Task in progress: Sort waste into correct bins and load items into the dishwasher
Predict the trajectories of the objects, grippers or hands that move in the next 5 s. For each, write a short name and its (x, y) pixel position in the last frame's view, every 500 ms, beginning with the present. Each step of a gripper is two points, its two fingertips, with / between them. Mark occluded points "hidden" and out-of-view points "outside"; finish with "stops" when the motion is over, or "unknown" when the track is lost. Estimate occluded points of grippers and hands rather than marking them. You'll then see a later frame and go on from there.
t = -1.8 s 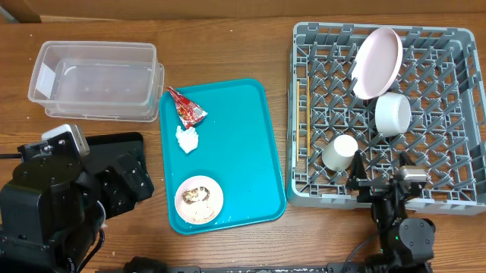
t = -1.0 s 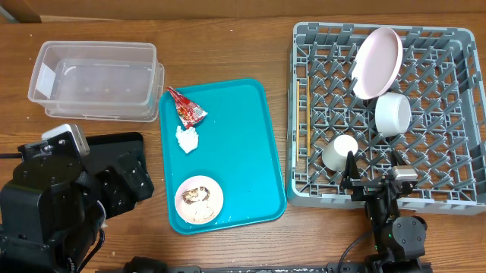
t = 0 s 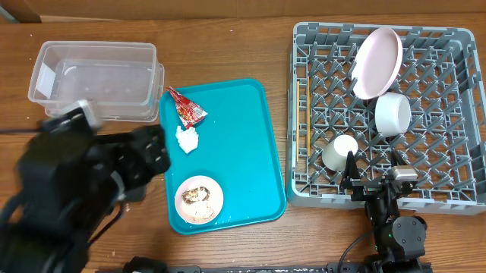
red foil wrapper: (188, 108) (188, 108) hidden (189, 110) hidden (128, 88) (112, 85) (112, 85) (111, 84) hidden hidden
robot's left gripper: (117, 148)/(162, 129) (164, 124)/(195, 115) (182, 120)/(202, 114) (192, 113)/(192, 113) (140, 69)/(142, 68) (140, 93)/(151, 84) (175, 135)/(201, 129) (187, 142)/(193, 141) (155, 83)/(155, 83) (113, 89)/(132, 76) (154, 120)/(176, 111)

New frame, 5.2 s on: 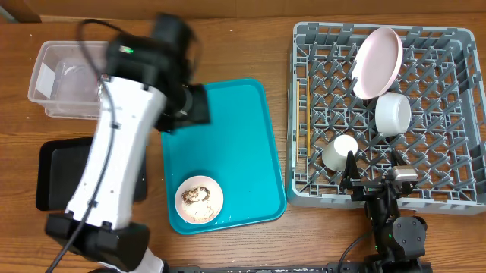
small pink bowl: (199, 199) (199, 199) (198, 198) (187, 186) (153, 160) (125, 151) (113, 147) (100, 148) (96, 153) (109, 157) (100, 158)
brown food piece: (195, 195) (195, 195) (195, 195) hidden hidden hidden hidden (105, 180) (104, 190) (100, 190) (99, 190)
white rice: (199, 204) (199, 204) (198, 203) (187, 191) (153, 164) (123, 157) (115, 165) (114, 178) stops
robot's left gripper: (183, 128)/(208, 123) (212, 184)/(233, 183) (214, 195)/(228, 193) (209, 194)/(209, 194) (171, 148)/(171, 148) (136, 137)/(136, 137) (119, 139)/(119, 139) (98, 147)/(98, 147) (92, 149)/(91, 148) (129, 139)/(129, 138) (142, 126)/(145, 124)

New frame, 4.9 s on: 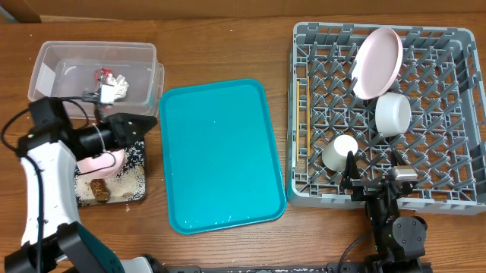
small pink bowl: (100, 158) (101, 158) (101, 158) (102, 158) (102, 158) (103, 160) (103, 164) (118, 126) (153, 111) (237, 80) (320, 65)
robot's left gripper: (152, 121)/(154, 120) (113, 173)/(133, 161) (112, 165)/(127, 157) (120, 163)/(132, 156) (119, 156)/(131, 150) (121, 154)/(129, 150) (124, 158)/(124, 157) (130, 106)/(130, 106) (144, 115)/(144, 115) (239, 90)/(239, 90) (335, 73)/(335, 73)

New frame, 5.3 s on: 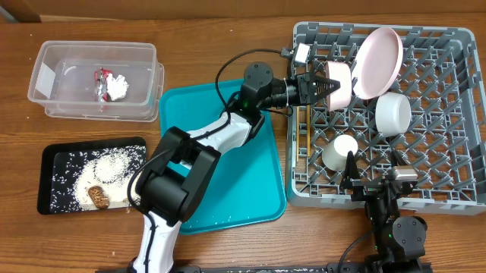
small pink bowl: (339, 86) (321, 98) (313, 99) stops
robot's left gripper: (339, 84)/(339, 84) (317, 91)/(323, 87) (281, 80)/(291, 68) (224, 99)/(254, 87) (167, 120)/(210, 119) (164, 121)/(208, 120) (170, 89)/(214, 101) (155, 140)/(197, 152) (152, 155)/(192, 163) (155, 159)/(194, 166) (155, 159)/(194, 166)

